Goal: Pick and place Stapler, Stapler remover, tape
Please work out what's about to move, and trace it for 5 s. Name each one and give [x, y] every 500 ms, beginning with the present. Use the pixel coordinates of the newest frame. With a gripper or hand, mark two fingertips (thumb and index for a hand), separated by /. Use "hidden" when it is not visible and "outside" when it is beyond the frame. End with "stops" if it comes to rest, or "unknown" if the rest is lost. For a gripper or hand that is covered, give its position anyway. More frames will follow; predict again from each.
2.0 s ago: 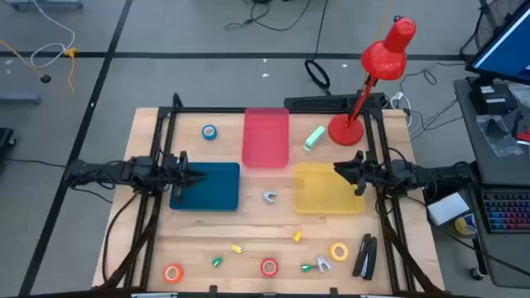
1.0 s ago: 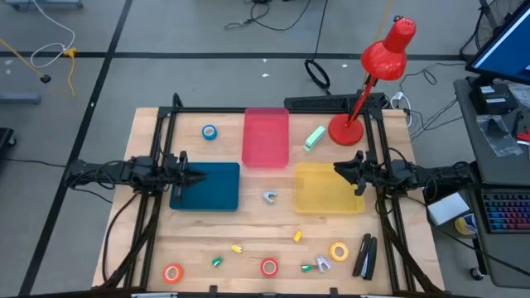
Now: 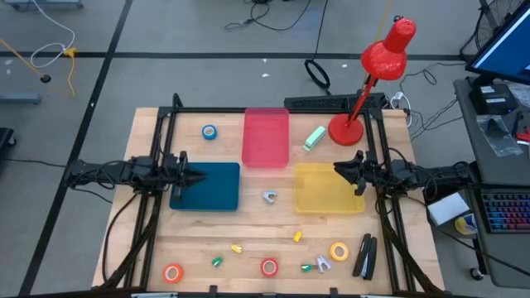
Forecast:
robot's left gripper: [207, 175]/[206, 179] [207, 175]/[207, 178] [206, 170]/[206, 173] [198, 154]/[198, 156] stops
robot's right gripper: [333, 168]/[334, 164] [335, 165]/[335, 162] [338, 161]/[338, 158] [337, 175]/[335, 171] [336, 211]/[332, 207] [361, 233]/[357, 230] [370, 242]/[365, 239] [371, 248]/[361, 242] [367, 251]/[357, 246] [368, 256]/[359, 250] [362, 255]/[355, 250]

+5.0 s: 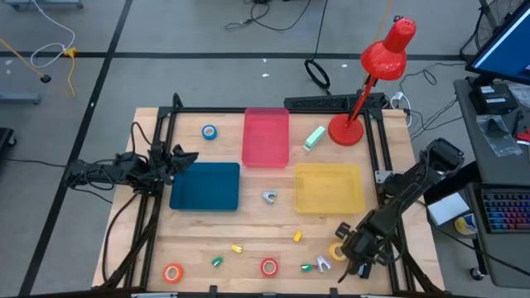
black stapler: [365, 256] [365, 256] [364, 256] [368, 256] [344, 252] [302, 215] [274, 167] [272, 138] stops
robot's left gripper: [199, 155]/[198, 157] [199, 155]/[198, 157] [199, 155]/[198, 157] [199, 155]/[198, 157] [198, 154]/[197, 156] [197, 149]/[195, 151] [212, 146]/[211, 149] [249, 157]/[249, 160] [260, 157]/[261, 160] [260, 159]/[261, 162] [259, 155]/[263, 168]
robot's right gripper: [362, 255]/[355, 250] [361, 251]/[357, 248] [359, 249]/[357, 248] [363, 248]/[362, 247] [341, 256]/[340, 255] [297, 213]/[296, 211] [269, 167]/[268, 166] [270, 138]/[271, 137] stops

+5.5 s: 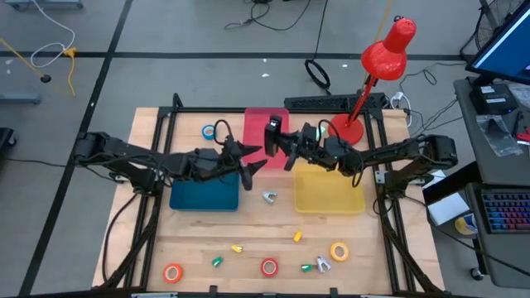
robot's left gripper: [262, 148]/[268, 160] [261, 141]/[268, 153] [270, 136]/[278, 148] [273, 136]/[278, 143] [271, 138]/[277, 145] stops

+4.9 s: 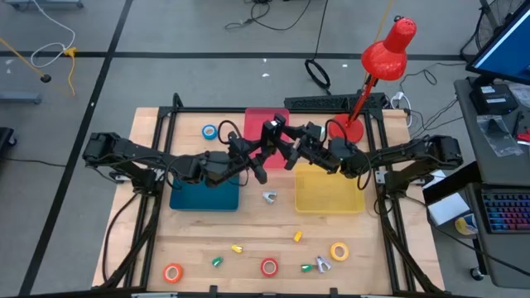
black stapler: [272, 135] [271, 135] [271, 136] [267, 137] [252, 152] [233, 167] [214, 182] [205, 191] [203, 197] stops
robot's left gripper: [268, 140]/[273, 146] [268, 140]/[273, 146] [267, 141]/[273, 147] [264, 141]/[269, 147] [246, 157]/[250, 164] [216, 181]/[219, 187] [200, 185]/[201, 192] [195, 192]/[196, 199] [194, 196]/[194, 203] [194, 193]/[195, 205] [191, 191]/[193, 204]
robot's right gripper: [271, 139]/[277, 129] [272, 137]/[280, 124] [272, 139]/[280, 125] [290, 125]/[299, 110] [296, 129]/[306, 113] [300, 131]/[304, 124] [298, 136]/[298, 136] stops

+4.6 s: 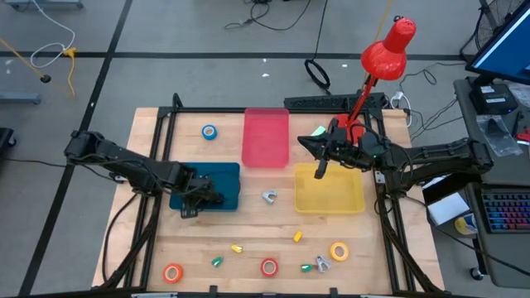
human hand: outside outside outside outside [348, 296]/[350, 294] [343, 296]/[344, 289] [339, 296]/[339, 287] [340, 296]/[340, 289] [339, 296]/[338, 288] [340, 296]/[340, 291] [337, 296]/[335, 292]
robot's left gripper: [194, 192]/[194, 205] [191, 190]/[193, 203] [222, 183]/[226, 195] [234, 156]/[237, 168] [234, 152]/[237, 164] stops
robot's right gripper: [297, 138]/[297, 138] [297, 139]/[297, 139] [305, 134]/[305, 134] [313, 137]/[313, 134] [325, 136]/[322, 128] [324, 135]/[320, 128] [324, 136]/[319, 129] [323, 141]/[319, 134] [321, 142]/[317, 135] stops

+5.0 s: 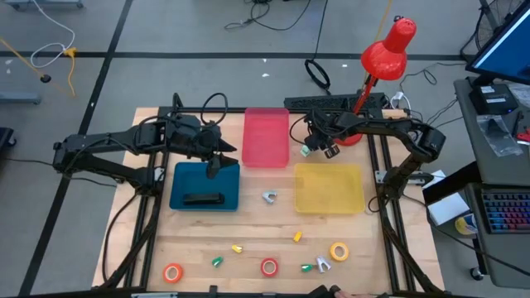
mint green stapler: [312, 143] [311, 142] [311, 138] [311, 134] [297, 150] [287, 159] [278, 173] [275, 175] [273, 176] [269, 178] [265, 180]
robot's left gripper: [237, 150]/[239, 161] [238, 150]/[240, 162] [238, 150]/[240, 162] [241, 147]/[242, 158] [254, 140]/[255, 152] [264, 158]/[265, 172] [263, 165]/[265, 176] [261, 169]/[263, 180] [268, 171]/[270, 186] [270, 172]/[272, 186] [268, 176]/[270, 188]
robot's right gripper: [317, 142]/[313, 135] [317, 145]/[314, 138] [318, 141]/[316, 136] [319, 134]/[319, 128] [298, 155]/[298, 148] [293, 164]/[292, 157] [287, 177]/[286, 170] [283, 180]/[281, 174] [281, 181]/[280, 174] [276, 186]/[275, 179] [275, 189]/[274, 182]

